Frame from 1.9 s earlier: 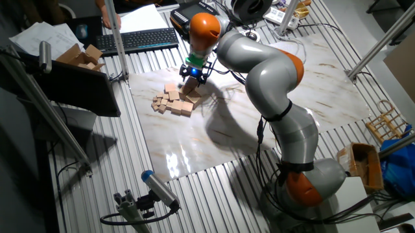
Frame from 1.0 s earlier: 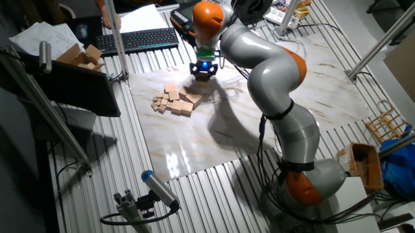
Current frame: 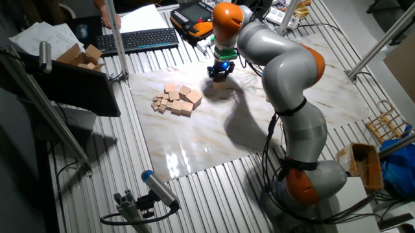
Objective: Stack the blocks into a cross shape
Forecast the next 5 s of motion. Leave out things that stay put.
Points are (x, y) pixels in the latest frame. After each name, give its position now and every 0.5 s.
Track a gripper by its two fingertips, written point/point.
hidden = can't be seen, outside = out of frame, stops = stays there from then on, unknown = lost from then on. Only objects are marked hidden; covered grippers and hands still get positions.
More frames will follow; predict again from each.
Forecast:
wooden block: (219, 82) (219, 82) (220, 82) (226, 80) (235, 77) (245, 74) (255, 72) (253, 73) (250, 73) (246, 75) (242, 75)
gripper: (213, 81)/(223, 79) (214, 81)/(223, 78) (214, 82)/(223, 78) (220, 79)/(228, 74) (232, 73)/(239, 67) (241, 73)/(248, 67) (250, 71)/(258, 66) (253, 70)/(261, 66) (246, 70)/(255, 68) (239, 72)/(249, 72) (235, 73)/(245, 74)

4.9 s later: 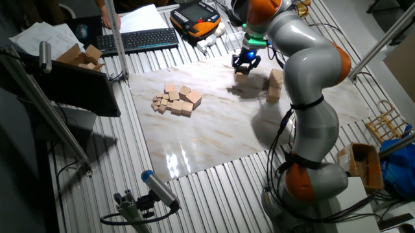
wooden block: (242, 75) (243, 76) (242, 76) (241, 76) (241, 76) (240, 76) (241, 75) (248, 74) (259, 70) (261, 69) (264, 70)
gripper: (235, 73)/(246, 73) (236, 73)/(247, 76) (236, 73)/(246, 76) (236, 72)/(246, 77) (236, 71)/(245, 78) (237, 71)/(245, 78) (238, 70)/(244, 79) (248, 68)/(253, 78) (259, 64)/(262, 74) stops

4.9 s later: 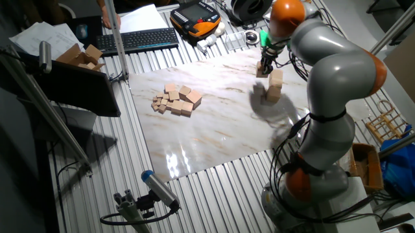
wooden block: (263, 70) (267, 70) (274, 70) (283, 70) (291, 69) stops
gripper: (261, 64)/(262, 74) (263, 64)/(264, 74) (273, 65)/(274, 75) (284, 64)/(285, 74) (292, 64)/(293, 74) stops

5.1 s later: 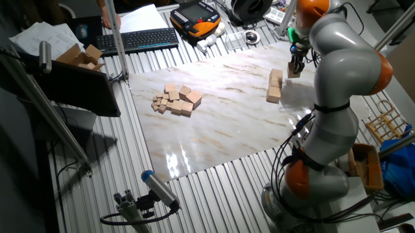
wooden block: (294, 70) (293, 76) (292, 81) (291, 84) (290, 85) (289, 86) stops
gripper: (291, 64)/(293, 73) (291, 70)/(293, 79) (290, 76)/(291, 85) (289, 80)/(289, 89) (288, 80)/(289, 89) (287, 81)/(287, 90) stops

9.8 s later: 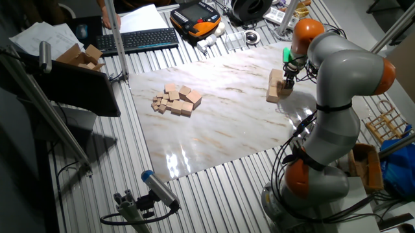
gripper: (284, 77)/(284, 88) (280, 71)/(281, 82) (278, 66)/(281, 77) (278, 68)/(281, 75) (279, 72)/(279, 73) (279, 74)/(279, 74) (279, 74)/(279, 74) (279, 74)/(279, 74) (277, 73)/(277, 73) (266, 79)/(266, 79) (256, 84)/(256, 84)

